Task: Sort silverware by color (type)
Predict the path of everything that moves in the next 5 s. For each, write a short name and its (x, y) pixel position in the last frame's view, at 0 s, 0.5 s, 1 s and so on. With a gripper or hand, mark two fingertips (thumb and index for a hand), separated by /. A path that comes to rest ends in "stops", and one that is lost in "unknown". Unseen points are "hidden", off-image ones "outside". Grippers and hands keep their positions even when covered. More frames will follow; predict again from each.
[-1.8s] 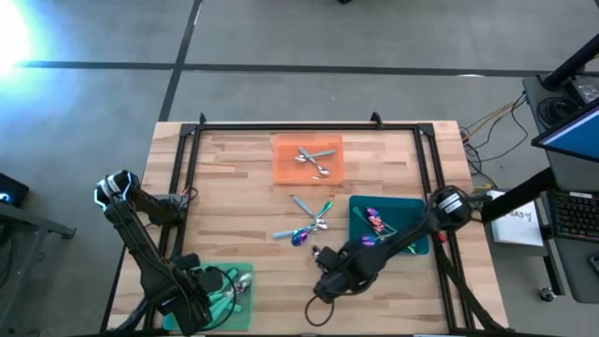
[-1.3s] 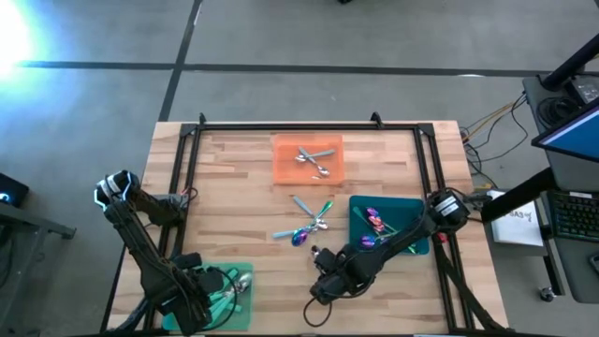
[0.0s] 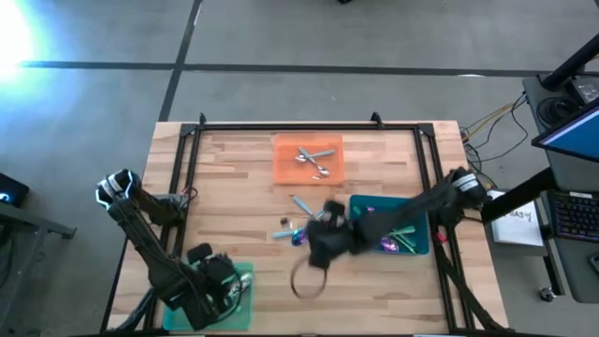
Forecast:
small spoon with light blue handle: (303, 228) (312, 153) hidden (313, 154) stops
iridescent spoon: (313, 223) (313, 223) (313, 223) (313, 223) (313, 223) (313, 223) (313, 223) (311, 223) (308, 222) (302, 221) (293, 222)
robot's left gripper: (227, 270)/(231, 281) (243, 249)/(248, 259) (248, 239)/(255, 248) (276, 233)/(281, 243) (290, 228)/(294, 236) (294, 222)/(299, 229) (308, 227)/(312, 234) (307, 222)/(311, 230) (302, 216)/(307, 223) (300, 225)/(302, 227) (302, 226)/(302, 226)
robot's right gripper: (311, 231)/(311, 230) (316, 158)/(316, 156) (317, 160)/(320, 153) (323, 179)/(326, 171) (342, 203)/(344, 194) (344, 202)/(347, 193) (347, 200)/(349, 192) stops

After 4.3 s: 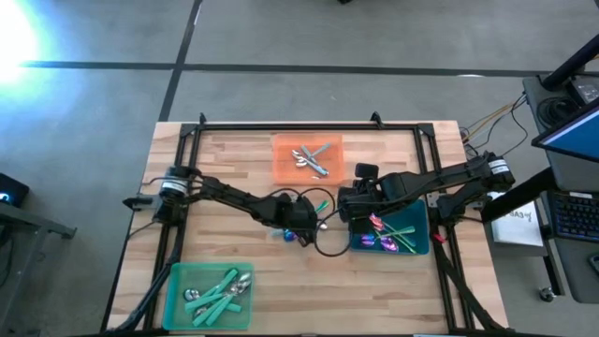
iridescent spoon: (306, 221) (297, 221) (287, 222) (290, 205) (295, 198) (298, 195) hidden hidden hidden (379, 218) (387, 217)
robot's left gripper: (299, 220)/(303, 226) (301, 227)/(301, 228) (294, 224)/(294, 224) (288, 210)/(288, 211) (293, 206)/(293, 206) (299, 201)/(299, 202) (301, 201)/(301, 201) (301, 196)/(303, 198) (303, 204)/(308, 212) (298, 223)/(301, 230) (284, 231)/(286, 239)
robot's right gripper: (351, 201)/(352, 192) (351, 201)/(352, 192) (351, 197)/(353, 189) (319, 199)/(321, 192) (302, 209)/(303, 201) (296, 203)/(297, 195) (294, 196)/(294, 194) (295, 190)/(295, 190) (335, 193)/(335, 193) (369, 211)/(370, 211) (375, 216)/(376, 211)

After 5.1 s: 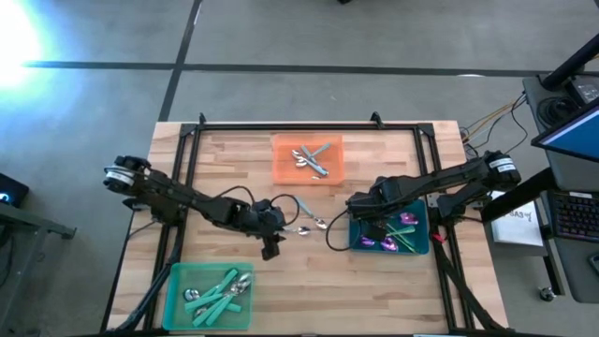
small spoon with light blue handle: (289, 230) (289, 230) (289, 226) (293, 205) (298, 192) (291, 183) (287, 183) (287, 183) (289, 181) (295, 185) (297, 186)
robot's left gripper: (284, 230)/(285, 238) (279, 227)/(281, 234) (277, 227)/(278, 231) (284, 220)/(284, 221) (299, 196)/(299, 197) (286, 183)/(287, 184) (287, 187)/(288, 189) (289, 185)/(290, 186) (291, 186)/(292, 188) (298, 188)/(299, 189) (297, 186)/(300, 189)
robot's right gripper: (375, 216)/(376, 210) (374, 217)/(376, 209) (373, 217)/(375, 210) (365, 213)/(367, 205) (305, 209)/(305, 200) (295, 203)/(296, 194) (291, 185)/(293, 176) (291, 187)/(292, 178) stops

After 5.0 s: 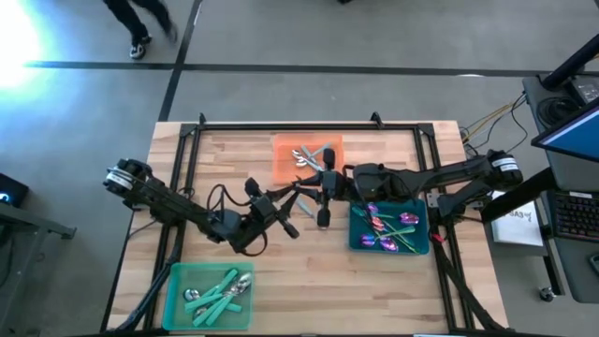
small spoon with light blue handle: (297, 186) (313, 145) (314, 152) (316, 155) stops
small spoon with light blue handle: (310, 213) (310, 213) (310, 213) (310, 213) (310, 213) (310, 213) (310, 213) (312, 212) (312, 211) (312, 209) (312, 199)
human hand: outside outside (106, 40)/(112, 44) (72, 82)/(79, 83) (27, 126)/(36, 127) (9, 105)/(17, 104) (5, 70)/(12, 74) (39, 25)/(47, 32) (71, 16)/(81, 18) outside outside
robot's left gripper: (297, 186)/(300, 189) (286, 181)/(298, 192) (275, 185)/(288, 194) (277, 187)/(289, 196) (310, 205)/(314, 219) (301, 203)/(302, 216) (308, 211)/(307, 223) (311, 211)/(309, 222) (315, 207)/(313, 216) (311, 202)/(310, 210) (302, 211)/(302, 213)
robot's right gripper: (293, 184)/(293, 182) (312, 145)/(312, 144) (316, 149)/(316, 148) (320, 155)/(324, 148) (335, 179)/(338, 171) (362, 205)/(365, 197) stops

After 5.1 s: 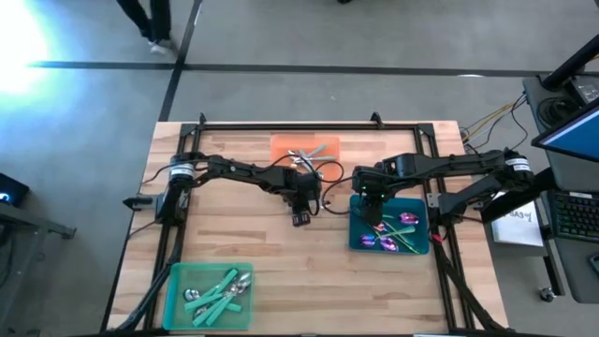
small spoon with light blue handle: (309, 156) (301, 166) stops
small spoon with light blue handle: (315, 159) (309, 169) stops
small spoon with light blue handle: (312, 197) (313, 195) (302, 180) (296, 171) (308, 180) (317, 183) (317, 175) (315, 166) (309, 168) stops
orange plastic tray: (305, 160) (299, 168) stops
robot's left gripper: (301, 212)/(302, 213) (307, 206)/(307, 207) (295, 176)/(295, 177) (293, 174)/(294, 175) (306, 184)/(307, 185) (317, 189)/(317, 190) (315, 186)/(318, 190) (313, 187)/(318, 197) (301, 194)/(305, 204) (286, 198)/(290, 207) (279, 199)/(283, 208)
robot's right gripper: (365, 205)/(367, 198) (365, 201)/(367, 194) (331, 195)/(332, 188) (310, 180)/(311, 172) (309, 185)/(309, 177) (309, 184)/(309, 178) (309, 181)/(309, 180) (312, 158)/(312, 158) (305, 161)/(306, 160) (307, 167)/(309, 163) (314, 151)/(318, 145)

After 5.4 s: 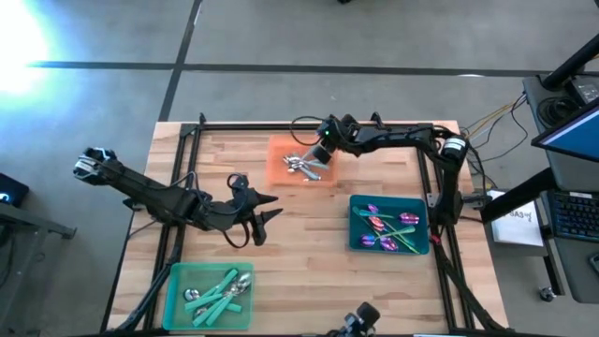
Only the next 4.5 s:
robot's left gripper: (279, 199)/(282, 208) (275, 204)/(279, 213) (256, 230)/(258, 240) (244, 232)/(246, 242) (242, 226)/(244, 236) stops
robot's right gripper: (325, 137)/(329, 133) (326, 138)/(329, 134) (337, 166)/(339, 160) (361, 187)/(363, 182) (361, 195)/(363, 191) (361, 200)/(362, 197) (365, 203)/(366, 200) (365, 203)/(366, 200) (371, 190)/(372, 186) (384, 181)/(383, 178)

